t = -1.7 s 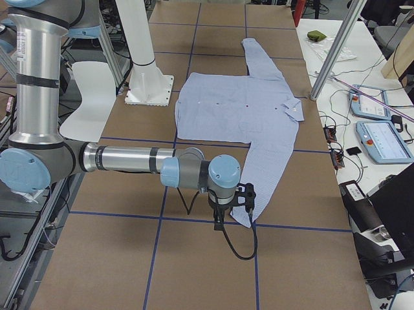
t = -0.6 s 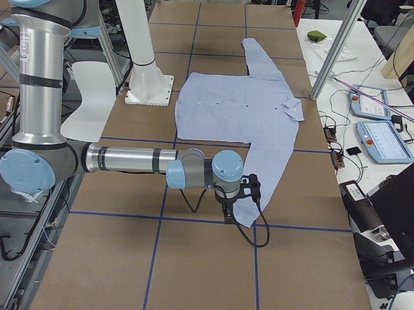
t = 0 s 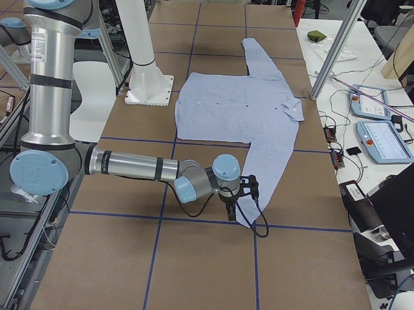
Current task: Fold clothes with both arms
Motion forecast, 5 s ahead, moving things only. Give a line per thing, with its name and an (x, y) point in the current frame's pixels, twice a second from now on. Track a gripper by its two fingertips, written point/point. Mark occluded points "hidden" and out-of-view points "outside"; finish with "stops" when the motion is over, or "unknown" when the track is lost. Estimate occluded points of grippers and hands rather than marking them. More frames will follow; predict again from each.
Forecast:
light blue long-sleeved shirt: (247, 116) (247, 116) (247, 116) (247, 116) (247, 116) (247, 116) (247, 116) (247, 115) (246, 114) (246, 112) (243, 107)
robot's right gripper: (229, 196)/(232, 217) (235, 202)/(237, 222) (234, 203)/(236, 222) (232, 207)/(234, 223) (232, 212)/(233, 221) (234, 214)/(234, 217) (237, 209)/(237, 209) (247, 185)/(247, 185) (264, 140)/(264, 140) (270, 100)/(270, 100) (271, 83)/(271, 83)

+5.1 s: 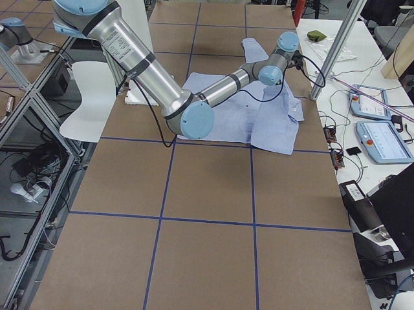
robot's left gripper: outside outside outside outside outside outside (247, 4)/(245, 8) (244, 20)/(245, 23) (244, 33)/(247, 36) (244, 38)/(247, 40) (245, 39)/(247, 41)
robot's right gripper: (271, 81)/(271, 81) (267, 76)/(267, 76) (266, 74)/(266, 74) (261, 77)/(261, 77) (255, 77)/(256, 80) (252, 69)/(257, 79) (255, 64)/(258, 75) (258, 77)/(261, 89) (258, 92)/(263, 105) (257, 99)/(262, 113) (256, 99)/(261, 113)

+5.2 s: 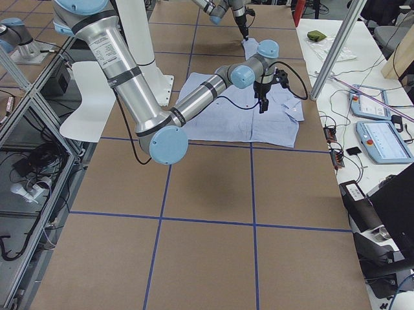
robot's left gripper: (245, 40)/(246, 41) (246, 40)/(246, 40) (247, 39)/(247, 39) (253, 37)/(253, 37) (261, 44)/(261, 44) (269, 58)/(270, 58) (269, 62)/(270, 62) (265, 66)/(265, 66) (260, 79)/(260, 79) (244, 102)/(244, 102) (237, 104)/(241, 105)
robot's right gripper: (256, 99)/(261, 113) (256, 99)/(261, 113) (251, 105)/(256, 119) (242, 116)/(247, 131) (231, 131)/(235, 147) (227, 147)/(232, 164) (227, 150)/(232, 167) (227, 151)/(232, 167) (227, 152)/(232, 168) (228, 150)/(233, 167) (233, 145)/(238, 162)

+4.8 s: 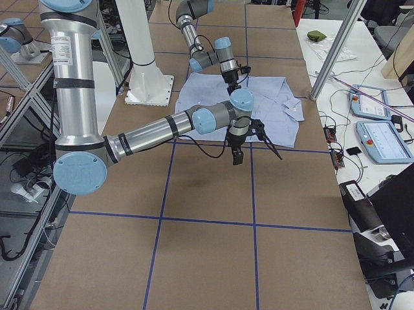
robot's left gripper: (237, 106)/(240, 106) (240, 100)/(245, 100) (239, 84)/(244, 86) (231, 67)/(234, 70) (228, 62)/(231, 65) stops
robot's right gripper: (230, 147)/(235, 164) (234, 142)/(238, 159) (228, 135)/(228, 152) (212, 132)/(211, 149) (196, 126)/(194, 140) (186, 127)/(184, 140) (185, 131)/(183, 142) (184, 131)/(182, 141) (184, 131)/(182, 140) (182, 132)/(180, 140) (181, 134)/(179, 142)

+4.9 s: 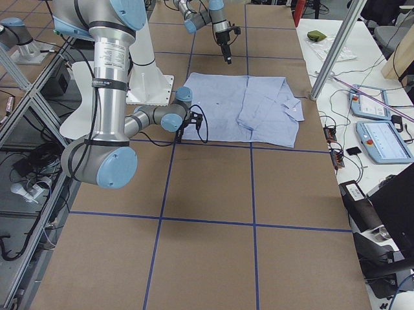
robot's left gripper: (227, 62)/(230, 65) (227, 62)/(230, 65) (227, 62)/(230, 65) (227, 62)/(230, 65) (224, 63)/(227, 66) (205, 69)/(208, 73) (195, 72)/(198, 77) (193, 73)/(195, 78) stops
robot's right gripper: (181, 133)/(179, 141) (181, 134)/(180, 142) (182, 134)/(180, 141) (182, 136)/(182, 136) (185, 132)/(185, 132) (189, 126)/(189, 127) (190, 123)/(190, 123) stops

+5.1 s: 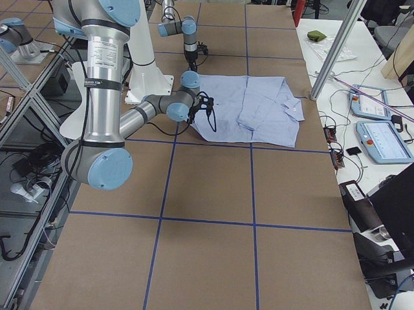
light blue long-sleeved shirt: (241, 109) (242, 108) (242, 107) (241, 106) (240, 104) (240, 104) (240, 104) (241, 104) (235, 101) (230, 97) (228, 96)
robot's left gripper: (193, 75)/(194, 77) (194, 76)/(194, 76) (193, 67)/(193, 67) (190, 62)/(190, 62) (192, 61)/(192, 61) (193, 62)/(193, 62) (194, 62)/(194, 62) (194, 61)/(194, 62) (191, 57)/(191, 57) (185, 50)/(185, 50) (178, 46)/(178, 46)
robot's right gripper: (192, 121)/(192, 122) (193, 122)/(192, 122) (193, 117)/(193, 117) (194, 109)/(194, 110) (194, 110)/(194, 111) (194, 113)/(194, 113) (195, 115)/(195, 115) (198, 111)/(198, 112) (197, 103)/(197, 104) (189, 96)/(189, 97) (186, 94)/(186, 94)

